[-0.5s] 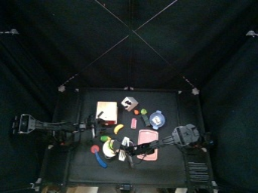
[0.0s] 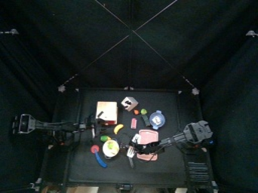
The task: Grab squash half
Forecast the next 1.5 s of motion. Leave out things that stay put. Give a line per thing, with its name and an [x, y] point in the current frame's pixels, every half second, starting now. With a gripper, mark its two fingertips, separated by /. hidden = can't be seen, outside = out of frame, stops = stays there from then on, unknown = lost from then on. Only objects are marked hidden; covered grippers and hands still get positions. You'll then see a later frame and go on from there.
robot's right gripper: [123, 150]/[127, 141] [142, 153]/[145, 145] [146, 153]/[148, 144] [146, 153]/[149, 144]

